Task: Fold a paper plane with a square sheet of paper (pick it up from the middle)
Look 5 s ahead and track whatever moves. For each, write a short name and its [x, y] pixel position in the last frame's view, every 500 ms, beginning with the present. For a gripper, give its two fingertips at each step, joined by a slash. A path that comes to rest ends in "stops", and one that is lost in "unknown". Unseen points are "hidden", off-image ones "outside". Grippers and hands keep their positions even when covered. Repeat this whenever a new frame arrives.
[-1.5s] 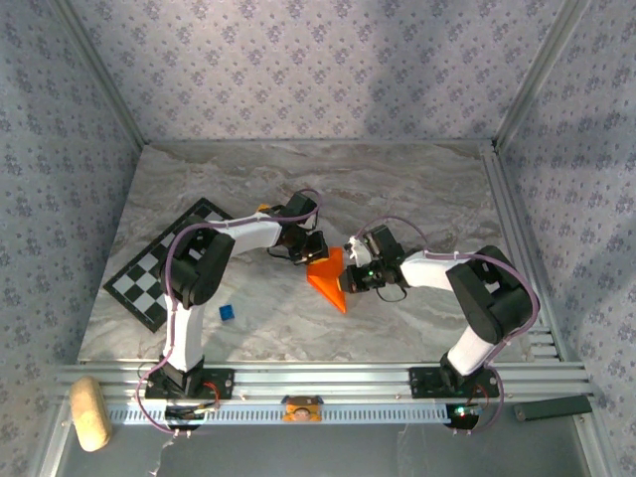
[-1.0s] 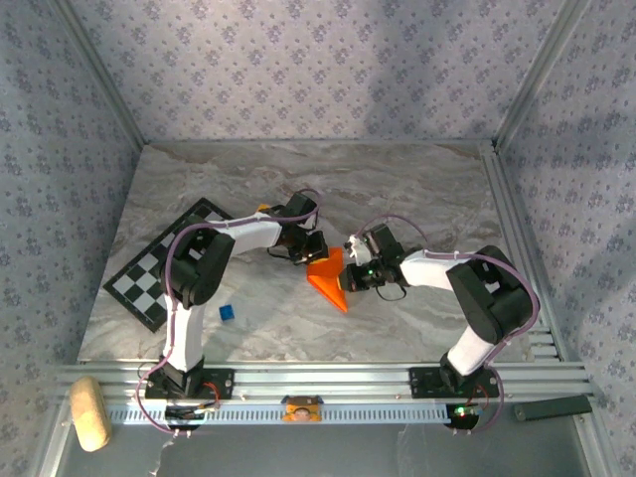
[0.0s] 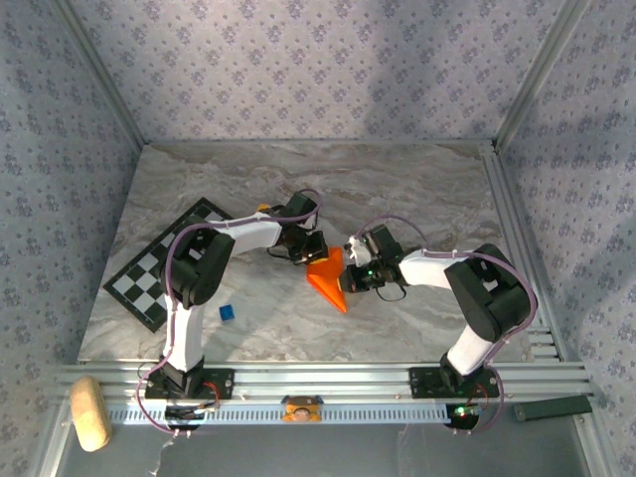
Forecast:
robot's left gripper: [323, 260]/[326, 259] [323, 260]/[327, 258] [318, 246]/[324, 243] [329, 276]/[329, 276] [331, 280]/[331, 280] [329, 285]/[329, 285] stops
robot's right gripper: [340, 286]/[340, 286] [339, 286]/[340, 286] [339, 286]/[339, 286] [339, 286]/[339, 286] [339, 286]/[339, 286] [339, 286]/[339, 286] [339, 286]/[339, 286] [339, 276]/[344, 276] [330, 299]/[330, 299] [333, 305]/[333, 305] [339, 312]/[339, 312]

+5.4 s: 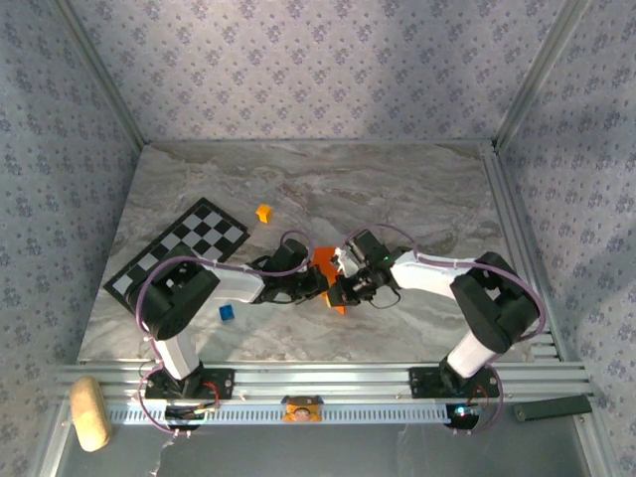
robot's left gripper: [328, 289]/[328, 289] [328, 290]/[328, 290] [329, 290]/[329, 290] [329, 290]/[329, 290] [329, 290]/[329, 290] [328, 283]/[329, 282] [332, 291]/[332, 291] [326, 292]/[326, 292] [310, 280]/[310, 280] [301, 270]/[301, 270] [314, 284]/[314, 284]
robot's right gripper: [329, 304]/[329, 304] [334, 310]/[335, 310] [346, 316]/[347, 317] [337, 300]/[337, 300] stops

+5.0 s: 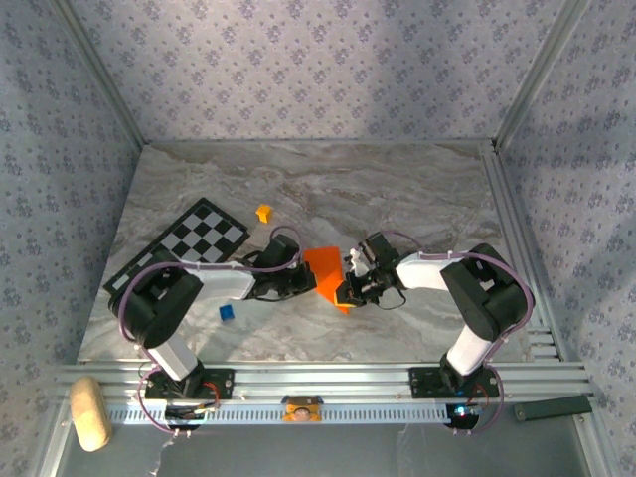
robot's left gripper: [314, 284]/[314, 284] [314, 284]/[314, 284] [315, 284]/[315, 284] [315, 283]/[315, 283] [315, 282]/[315, 282] [315, 282]/[315, 282] [315, 282]/[315, 282] [314, 282]/[314, 282] [318, 271]/[318, 271] [323, 288]/[323, 288] [311, 279]/[311, 279]
robot's right gripper: [336, 303]/[337, 303] [333, 298]/[333, 299] [322, 295]/[322, 295] [335, 301]/[336, 301] [343, 298]/[343, 298] [328, 297]/[329, 298] [351, 305]/[352, 305] [336, 298]/[337, 298] stops

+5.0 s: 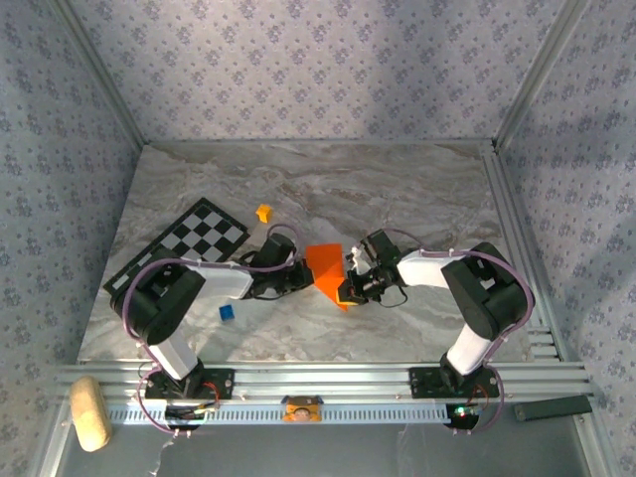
robot's left gripper: [311, 279]/[311, 279] [301, 269]/[301, 269] [302, 267]/[309, 263] [299, 266]/[308, 261] [299, 268]/[308, 263] [301, 269]/[310, 263] [307, 268]/[316, 262] [313, 264]/[318, 260] stops
robot's right gripper: [339, 301]/[339, 301] [340, 298]/[342, 299] [346, 277]/[355, 280] [340, 278]/[347, 280] [342, 279]/[345, 280] [344, 277]/[344, 278] [345, 275]/[345, 275] [346, 275]/[346, 275] [351, 273]/[357, 274] [353, 285]/[366, 279] [342, 298]/[352, 289]

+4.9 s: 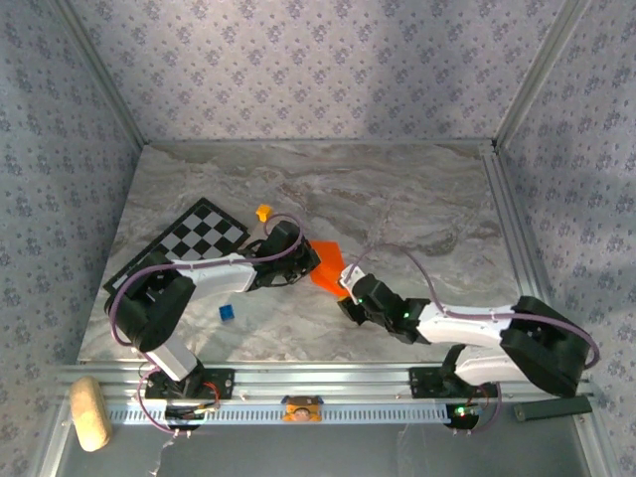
robot's right gripper: [343, 298]/[353, 289] [341, 294]/[349, 287] [343, 292]/[348, 287] [343, 292]/[347, 288] [342, 291]/[345, 289] [343, 291]/[345, 289] [340, 291]/[344, 288] stops

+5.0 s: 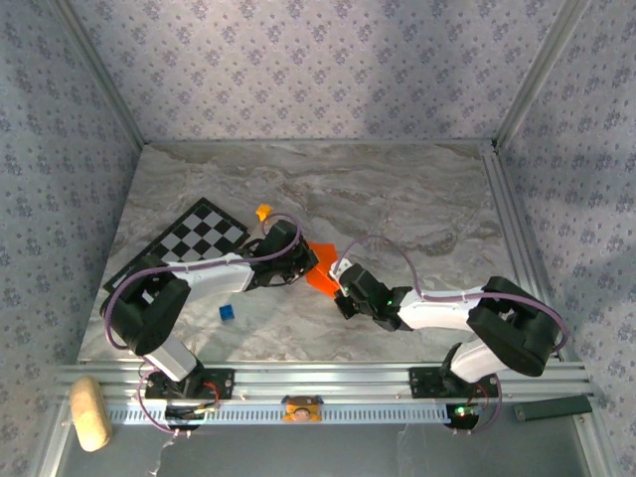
robot's left gripper: [315, 262]/[315, 262] [302, 261]/[315, 251] [303, 257]/[307, 254] [311, 266]/[313, 264] [316, 268]/[317, 267] [315, 271]/[315, 271] [312, 272]/[313, 272] [311, 273]/[311, 273] [310, 274]/[310, 274] [309, 275]/[309, 275] [305, 271]/[308, 269]

